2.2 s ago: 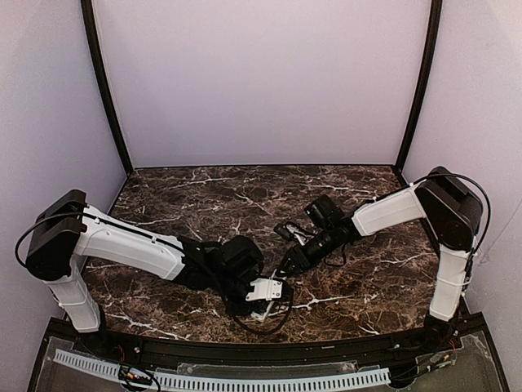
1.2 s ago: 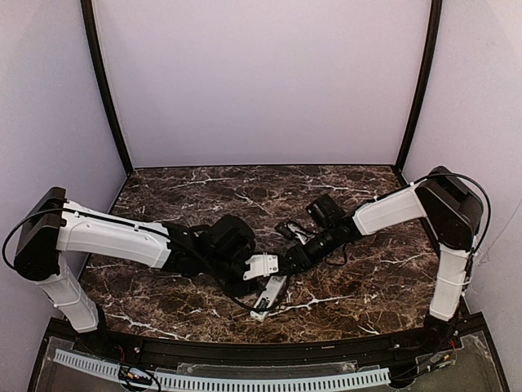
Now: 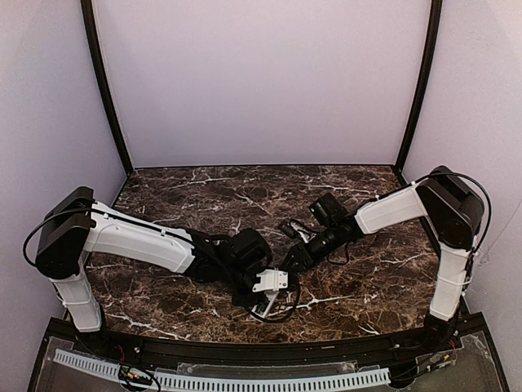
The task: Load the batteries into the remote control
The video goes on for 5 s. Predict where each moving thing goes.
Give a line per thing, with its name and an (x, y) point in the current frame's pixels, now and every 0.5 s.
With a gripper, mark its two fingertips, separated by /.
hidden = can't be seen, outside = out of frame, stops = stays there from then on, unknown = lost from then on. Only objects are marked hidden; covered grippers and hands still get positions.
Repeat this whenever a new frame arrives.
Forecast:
robot's left gripper: (267, 290)/(266, 303) (266, 285)/(266, 300) (240, 236)/(251, 257) (223, 244)/(235, 258) (228, 258)/(237, 269) (230, 256)/(240, 264) (235, 242)/(249, 249) (223, 252)/(238, 259) (224, 261)/(242, 270) (238, 277)/(249, 283) (222, 254)/(233, 259)
robot's right gripper: (281, 271)/(288, 269) (282, 271)/(289, 269) (282, 272)/(290, 270) (283, 282)/(290, 280) (290, 293)/(296, 291) (292, 283)/(299, 281) (299, 270)/(306, 268) (300, 270)/(307, 267) (301, 271)/(308, 268) (302, 271)/(308, 269) (288, 251)/(295, 248)

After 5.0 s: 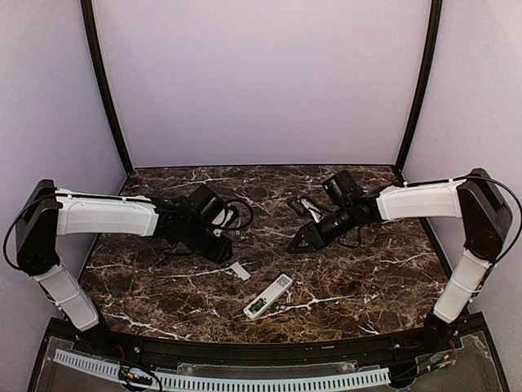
robot's left gripper: (222, 253)/(232, 258) (230, 263)/(234, 265) (235, 263)/(238, 265) (233, 262)/(238, 266) (233, 254)/(238, 258) (231, 261)/(236, 265) (235, 265)/(237, 267) (236, 266)/(237, 267) (234, 249)/(235, 250) (232, 250)/(235, 252) (231, 263)/(234, 265)

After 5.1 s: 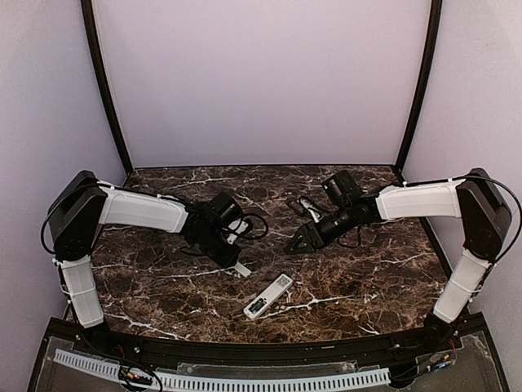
small white battery cover: (241, 269) (239, 269) (237, 269) (237, 269) (237, 269) (237, 269) (237, 269) (238, 269) (239, 270) (247, 268) (263, 263)
robot's left gripper: (232, 262)/(235, 264) (234, 263)/(234, 264) (232, 251)/(233, 252) (207, 240)/(223, 247) (174, 223)/(194, 224) (170, 224)/(190, 226) (164, 221)/(185, 222) (161, 218)/(181, 219) (160, 218)/(181, 219) (161, 221)/(181, 221) (163, 222)/(183, 223)
robot's right gripper: (286, 252)/(294, 249) (286, 252)/(294, 250) (285, 252)/(292, 249) (259, 245)/(268, 239) (232, 263)/(241, 255) (227, 271)/(236, 262) (225, 270)/(234, 260) (225, 269)/(233, 259) (225, 269)/(232, 261) (228, 269)/(234, 262) (240, 252)/(245, 246)

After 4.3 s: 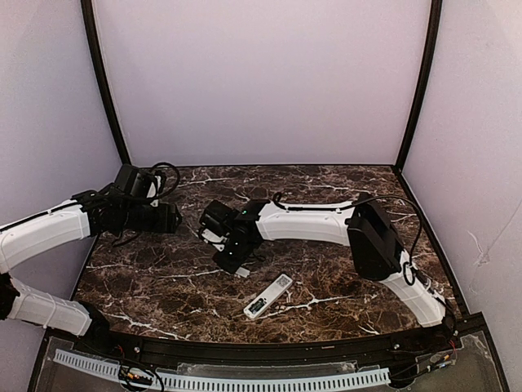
small white battery cover: (239, 270) (255, 265) (271, 263) (288, 264) (290, 264) (290, 264) hidden hidden (256, 256) stops
robot's left gripper: (160, 218)/(181, 219) (161, 222)/(182, 223) (169, 225)/(188, 227) (194, 239)/(211, 244) (232, 240)/(251, 249) (273, 253)/(291, 264) (282, 260)/(298, 270) (277, 259)/(284, 263) (252, 256)/(256, 258) (240, 251)/(254, 260) (244, 255)/(257, 264)
robot's right gripper: (226, 269)/(232, 262) (234, 266)/(240, 260) (241, 232)/(247, 228) (277, 259)/(291, 251) (301, 253)/(317, 248) (325, 241)/(340, 239) (325, 243)/(339, 241) stops

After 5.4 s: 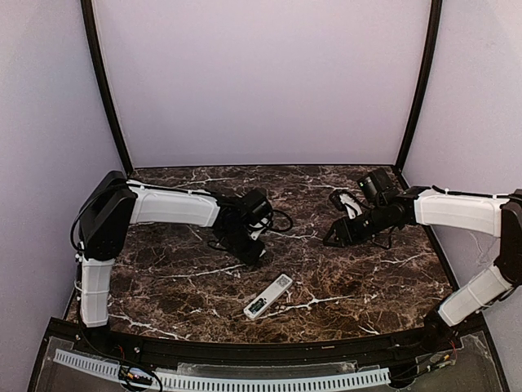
small white battery cover: (259, 254) (257, 253) (255, 255) (254, 265) (258, 287) hidden hidden hidden hidden (153, 202) (153, 202)
robot's left gripper: (246, 256)/(256, 262) (248, 257)/(255, 261) (242, 252)/(248, 257) (244, 271)/(250, 277) (248, 294)/(255, 300) (247, 304)/(254, 309) (246, 305)/(252, 311) (178, 221)/(204, 224) (159, 199)/(187, 195) (146, 204)/(171, 195) (140, 205)/(162, 194)
robot's right gripper: (324, 242)/(336, 240) (324, 243)/(335, 241) (324, 244)/(335, 242) (321, 245)/(332, 243) (317, 246)/(331, 244) (315, 247)/(332, 245) (315, 247)/(332, 244) (315, 247)/(332, 244) (315, 249)/(332, 245) stops

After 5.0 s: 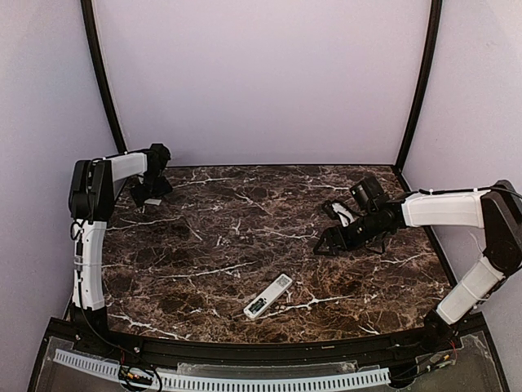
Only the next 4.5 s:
small white battery cover: (153, 202) (149, 211) hidden hidden (142, 215) (143, 215) (148, 218) (166, 230) (177, 245) (186, 260)
robot's left gripper: (140, 205)/(162, 195) (140, 218)/(154, 209) (140, 225)/(152, 219) (140, 221)/(153, 215) (133, 219)/(149, 213) (141, 214)/(149, 211) (147, 221)/(154, 219) (162, 228)/(169, 227) (178, 246)/(185, 246) (184, 257)/(191, 258)
robot's right gripper: (315, 252)/(333, 248) (315, 251)/(333, 247) (315, 250)/(333, 246) (315, 249)/(332, 245) (314, 248)/(332, 243) (313, 245)/(330, 240) (313, 243)/(330, 239) (313, 244)/(329, 239) (306, 306)/(318, 294) (282, 329)/(293, 319)

